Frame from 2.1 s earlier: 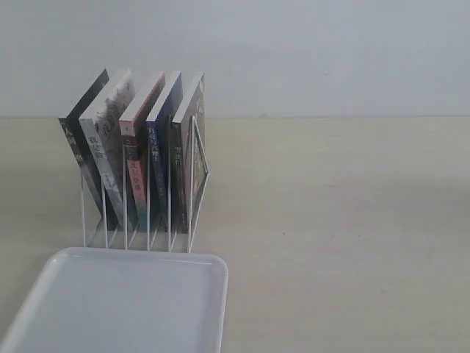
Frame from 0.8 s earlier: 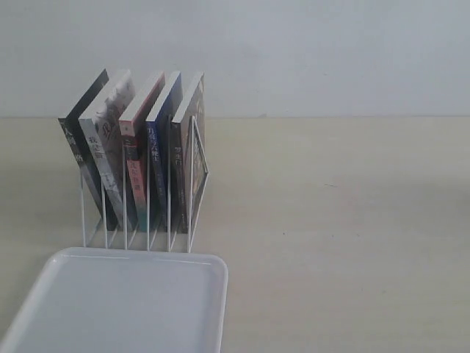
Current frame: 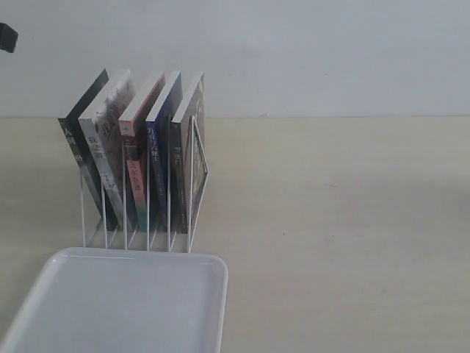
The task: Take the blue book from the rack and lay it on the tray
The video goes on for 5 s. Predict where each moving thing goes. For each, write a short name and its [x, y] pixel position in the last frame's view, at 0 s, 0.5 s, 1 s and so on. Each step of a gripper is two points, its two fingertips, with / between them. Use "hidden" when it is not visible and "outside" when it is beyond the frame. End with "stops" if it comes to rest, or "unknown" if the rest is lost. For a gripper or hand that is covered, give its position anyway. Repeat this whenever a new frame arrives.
black book: [98, 147] [98, 147] [98, 147] [98, 147] [97, 147] [96, 146] [90, 125] [89, 127] [93, 144] [96, 151] [98, 153]
white wire rack: [145, 184] [145, 184] [145, 184] [145, 184] [145, 184] [145, 184] [143, 167] [144, 168] [147, 181] [149, 185] [149, 185]
black gripper: outside [23, 66]/[43, 65] [53, 84]/[83, 81] [61, 99]/[89, 95] [66, 108]/[88, 102] [68, 108]/[86, 103] [62, 85]/[80, 83] [63, 86]/[81, 85] [70, 103]/[88, 101] [74, 112]/[95, 106] [75, 115]/[100, 107]

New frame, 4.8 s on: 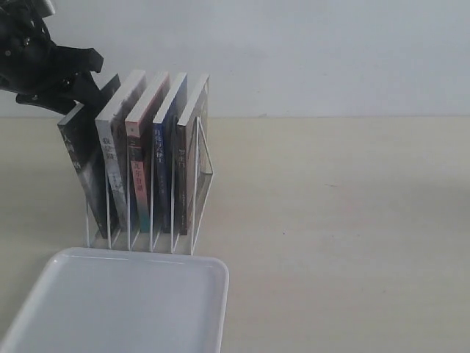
black book: [98, 153] [98, 153] [97, 153] [96, 153] [91, 119] [85, 89] [82, 99] [91, 138] [93, 146] [93, 161] [93, 161]
black gripper: [74, 115]/[101, 107] [75, 114]/[99, 107] [76, 115]/[96, 109] [76, 115]/[93, 111] [67, 80]/[84, 78] [56, 46]/[74, 46] [57, 53]/[74, 54] [70, 92]/[87, 94] [73, 99]/[90, 102] [73, 103]/[107, 95] [101, 62]/[124, 56]

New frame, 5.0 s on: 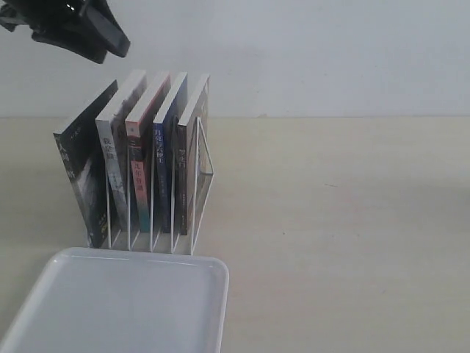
black gripper: [101, 62]/[124, 56] [122, 93]/[148, 88] [115, 99]/[141, 96] [109, 99]/[137, 101] [128, 90]/[159, 94] [130, 103]/[162, 108] [126, 102]/[155, 107] [123, 101]/[152, 105] [121, 102]/[151, 105] [127, 107]/[155, 110] [129, 111]/[156, 115]

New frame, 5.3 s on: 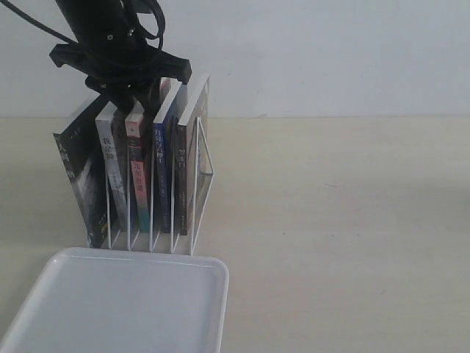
red and teal book: [150, 149] [150, 149] [148, 148] [140, 117] [137, 92] [136, 86] [137, 95] [138, 110] [137, 139] [138, 163] [144, 160]
black gripper: [126, 114]/[153, 117] [124, 119]/[151, 122] [126, 118]/[148, 121] [112, 80]/[135, 88] [106, 51]/[129, 59] [105, 44]/[128, 52] [109, 54]/[131, 61] [112, 69]/[134, 76] [112, 91]/[135, 98] [114, 91]/[147, 95] [122, 87]/[159, 89]

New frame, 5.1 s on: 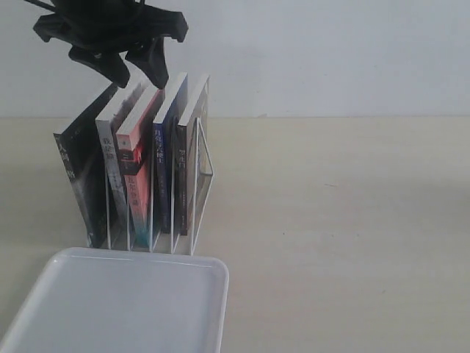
black gripper: [123, 87]/[162, 88] [134, 85]/[173, 84] [148, 102]/[184, 103] [145, 108]/[180, 111] [143, 109]/[179, 111] [146, 110]/[182, 111] [147, 110]/[183, 111] [148, 110]/[181, 111] [153, 116]/[185, 118] [155, 115]/[175, 116] [152, 114]/[172, 116]

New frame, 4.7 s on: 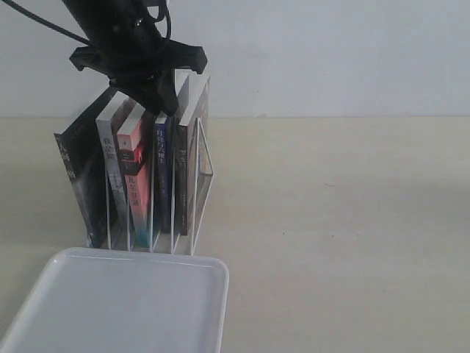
blue book: [171, 149] [171, 149] [171, 149] [171, 149] [170, 148] [168, 147] [156, 122] [138, 80] [117, 51] [84, 72] [51, 92]
black gripper: [156, 114]/[171, 115] [150, 114]/[172, 116] [150, 121]/[175, 124] [149, 124]/[174, 126] [149, 121]/[170, 124] [149, 118]/[165, 120] outside outside outside outside outside

